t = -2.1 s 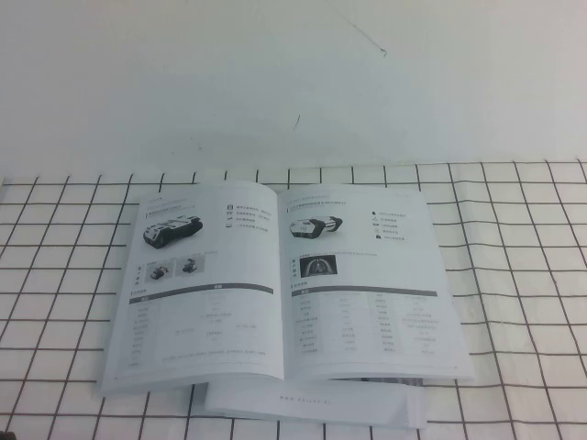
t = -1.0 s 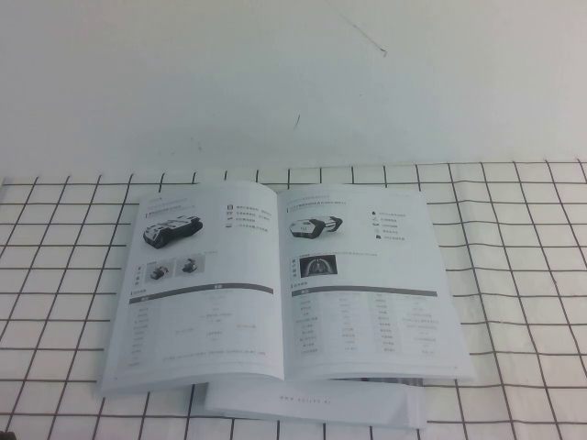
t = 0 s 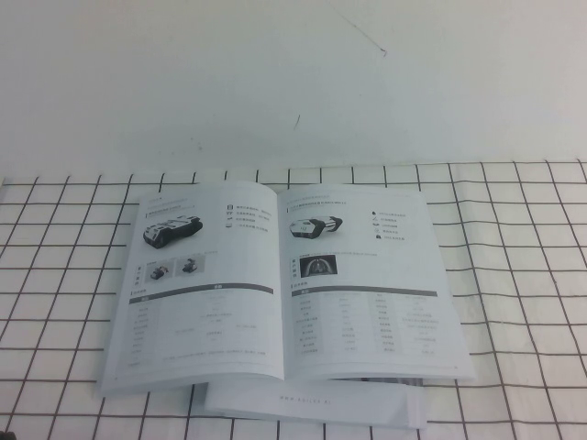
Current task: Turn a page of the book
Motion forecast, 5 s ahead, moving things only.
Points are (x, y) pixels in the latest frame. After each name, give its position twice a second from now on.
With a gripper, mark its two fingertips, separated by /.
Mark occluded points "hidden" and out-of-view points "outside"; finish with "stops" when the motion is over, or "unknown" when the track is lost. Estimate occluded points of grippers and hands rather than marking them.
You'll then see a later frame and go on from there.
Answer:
robot's left gripper: outside outside outside outside outside outside outside (127, 253)/(127, 253) (171, 336)/(171, 336) (180, 346)/(180, 346) (180, 346)/(180, 346)
robot's right gripper: outside outside outside outside outside outside outside (549, 249)/(549, 249) (476, 275)/(476, 275) (442, 279)/(463, 278) (434, 295)/(457, 291)

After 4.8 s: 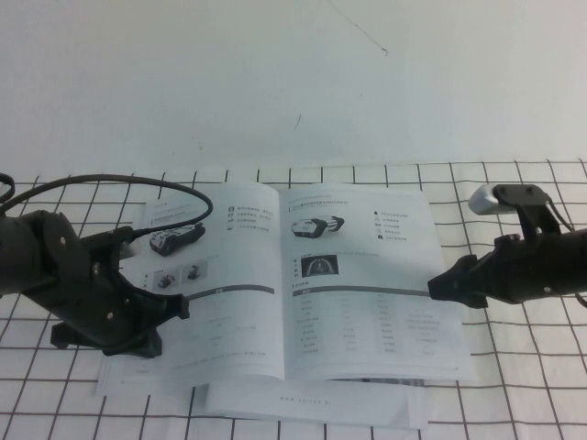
printed book page: (367, 280) (366, 280) (365, 279) (364, 278) (361, 274) (355, 266) (342, 257) (320, 248) (299, 239) (278, 234) (258, 235)
robot's right gripper: (430, 291)/(453, 288) (426, 304)/(449, 301) (426, 293)/(449, 290) (426, 288)/(449, 284) (420, 295)/(443, 291) (407, 288)/(427, 284) (394, 276)/(412, 274) (377, 264)/(390, 261) (297, 244)/(310, 234) (290, 252)/(299, 240) (277, 251)/(280, 234)

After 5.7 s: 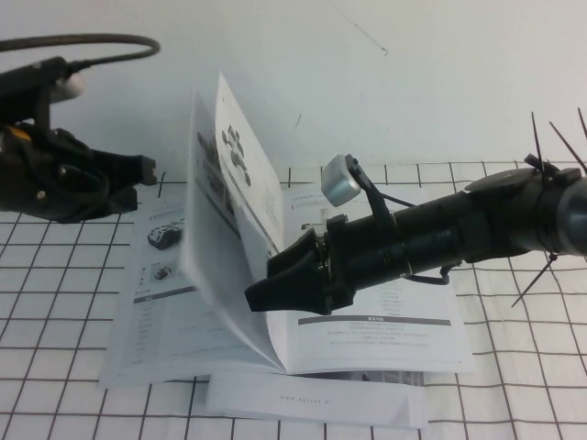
printed book page: (229, 236) (216, 261) (202, 286) stops
robot's left gripper: (147, 184)/(147, 184) (55, 111)/(55, 111) outside outside outside outside outside outside outside outside outside
robot's right gripper: (249, 299)/(253, 281) (217, 338)/(219, 317) (322, 203)/(322, 203) outside outside outside outside stops

